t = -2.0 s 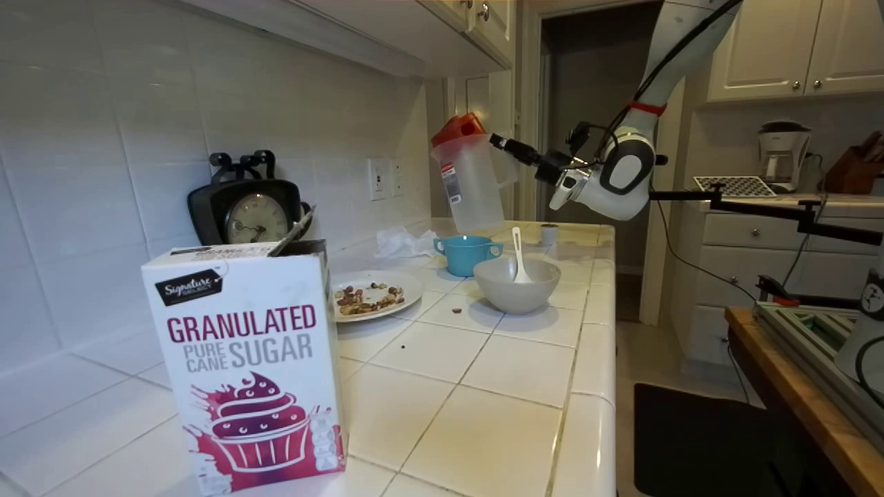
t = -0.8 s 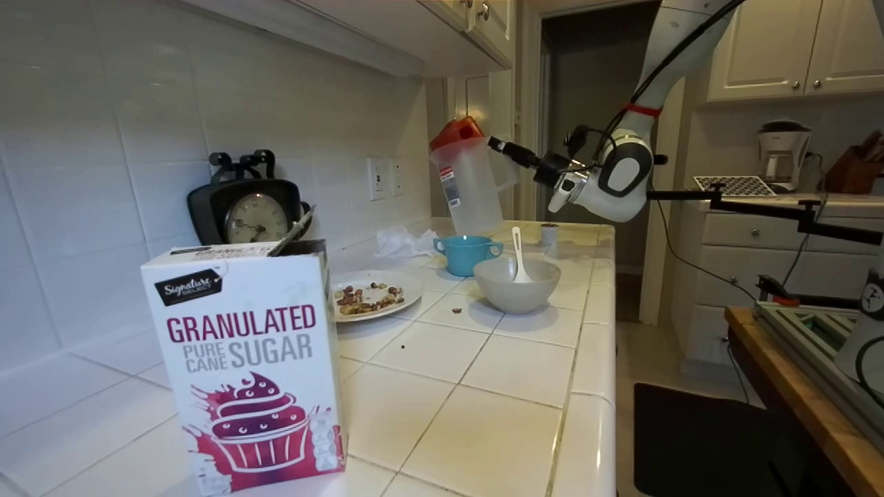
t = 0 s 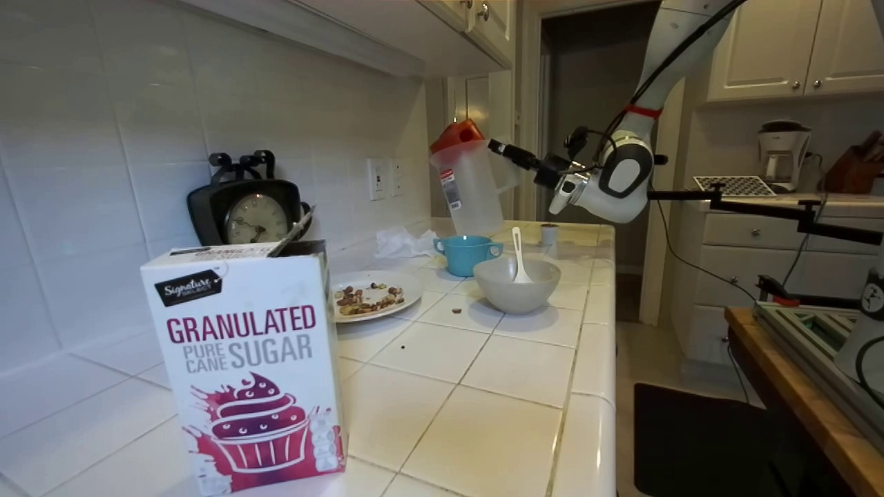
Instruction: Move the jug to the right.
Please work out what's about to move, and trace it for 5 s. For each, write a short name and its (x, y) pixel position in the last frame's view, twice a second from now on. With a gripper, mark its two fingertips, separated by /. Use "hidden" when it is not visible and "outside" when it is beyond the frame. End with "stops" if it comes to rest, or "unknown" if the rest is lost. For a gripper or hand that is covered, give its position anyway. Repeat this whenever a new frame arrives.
clear plastic jug with red lid: (471, 178) (471, 179) (470, 178) (465, 174) (460, 171) (461, 175) (469, 175) (486, 181) (494, 185) (500, 188) (518, 193)
gripper: (488, 145)/(489, 146) (489, 145)/(490, 147) (489, 145)/(490, 147) (489, 132)/(489, 134) (488, 140)/(487, 140) (488, 143)/(487, 143) (497, 144)/(496, 144) (514, 147)/(513, 148) (525, 151)/(524, 153) (533, 155)/(531, 155) (548, 161)/(547, 161)

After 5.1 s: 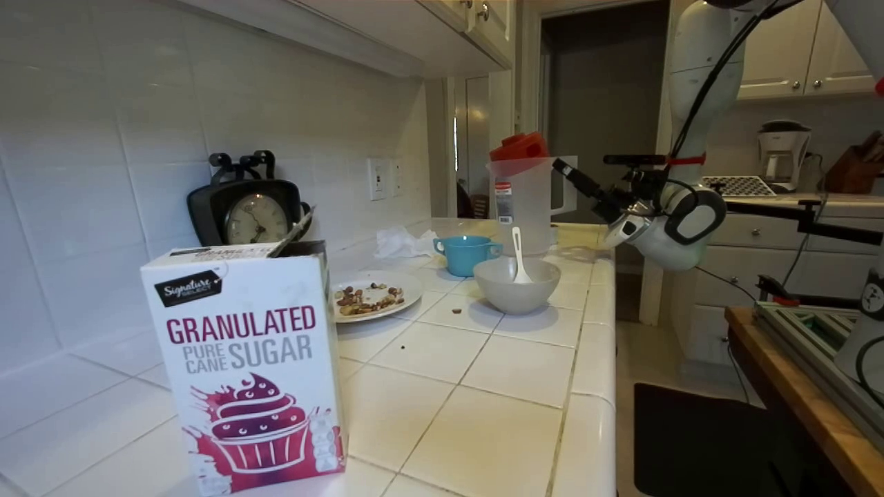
gripper: (554, 163)/(553, 163) (558, 166)/(557, 166) (560, 168)/(558, 168) (561, 156)/(558, 155) (555, 133)/(551, 130) (554, 100)/(550, 86) (533, 83)/(524, 60) (512, 98)/(490, 81) (530, 126)/(495, 112) (544, 123)/(504, 110) (560, 133)/(515, 121)

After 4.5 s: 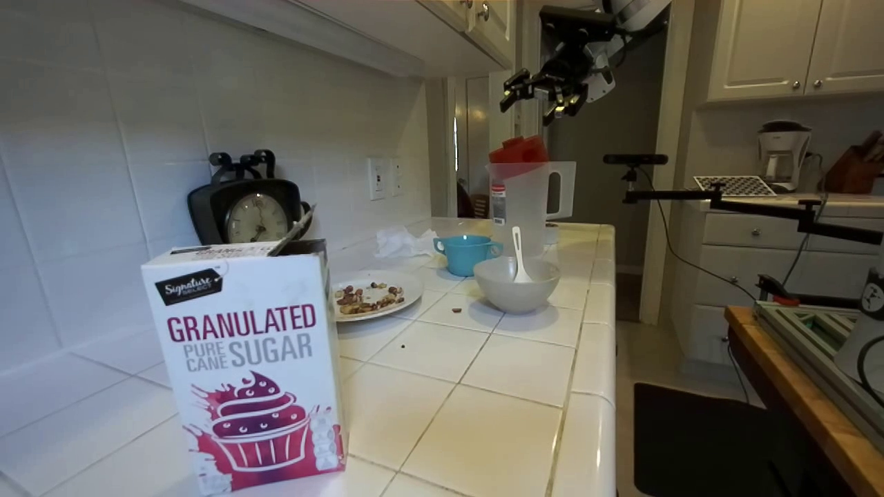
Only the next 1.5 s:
gripper: (544, 124)/(504, 111) (557, 131)/(513, 119) (589, 133)/(536, 130) (592, 139)/(545, 142)

